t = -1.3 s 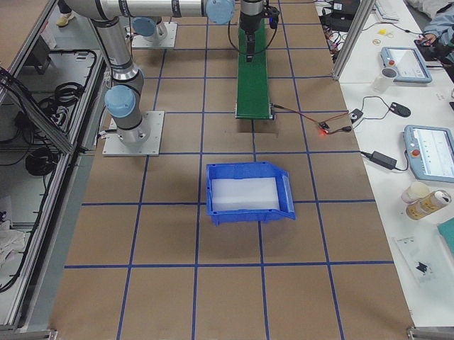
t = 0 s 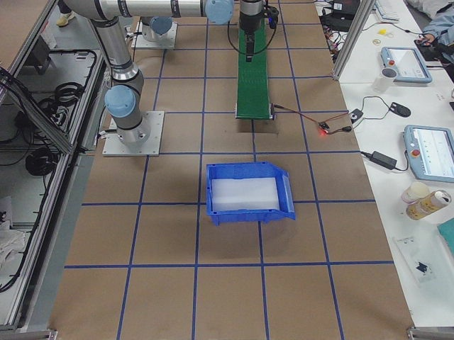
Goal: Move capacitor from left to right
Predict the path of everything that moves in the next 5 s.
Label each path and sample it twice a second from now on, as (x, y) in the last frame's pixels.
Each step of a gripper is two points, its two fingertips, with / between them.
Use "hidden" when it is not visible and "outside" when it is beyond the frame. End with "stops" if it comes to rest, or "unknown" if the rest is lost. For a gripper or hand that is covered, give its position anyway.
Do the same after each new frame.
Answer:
robot's left gripper: outside outside outside outside/(237, 0) outside/(235, 1) outside/(235, 4) outside/(236, 5) (234, 1)/(236, 4) outside outside/(251, 3) (255, 10)/(254, 12)

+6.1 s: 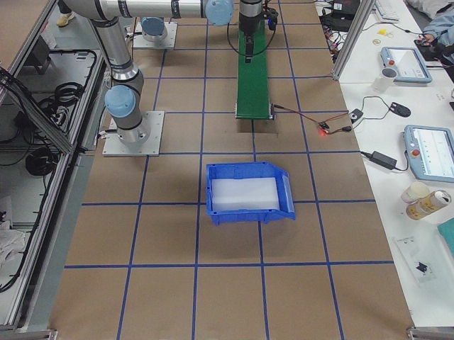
robot's left gripper: (253, 20)/(253, 23) (256, 13)/(256, 20) outside/(257, 3) outside outside/(250, 3) outside/(246, 2) stops
robot's right gripper: (247, 48)/(248, 63) (247, 50)/(248, 64) (255, 66)/(255, 80) (262, 82)/(263, 96) (262, 82)/(263, 96) (259, 78)/(260, 94) stops

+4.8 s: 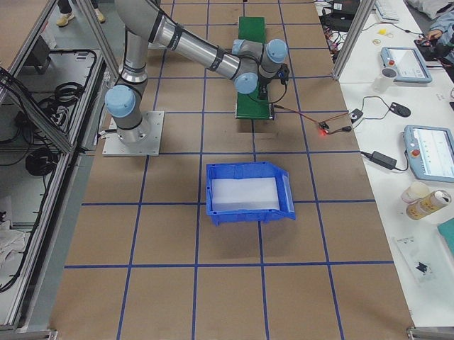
small dark cylindrical capacitor: hidden hidden hidden (255, 95) (255, 97) (263, 101) (274, 109) (270, 148) (266, 186) (267, 190) (269, 190)
robot's right gripper: (258, 80)/(259, 97) (258, 81)/(259, 98) (258, 81)/(258, 97) (259, 81)/(258, 98) (258, 88)/(258, 102) (257, 100)/(258, 105) (277, 105)/(278, 110) (278, 147)/(280, 154) (265, 183)/(268, 191) (263, 176)/(268, 190) (254, 124)/(259, 143)

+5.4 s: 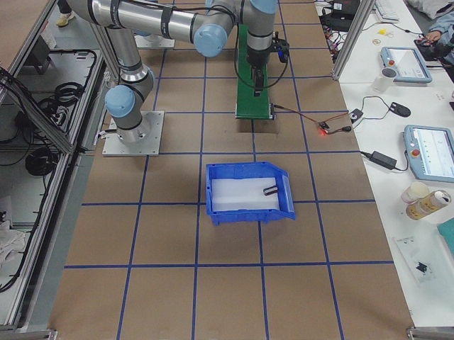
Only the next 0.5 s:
robot's right gripper: (254, 80)/(257, 96) (247, 53)/(248, 66)

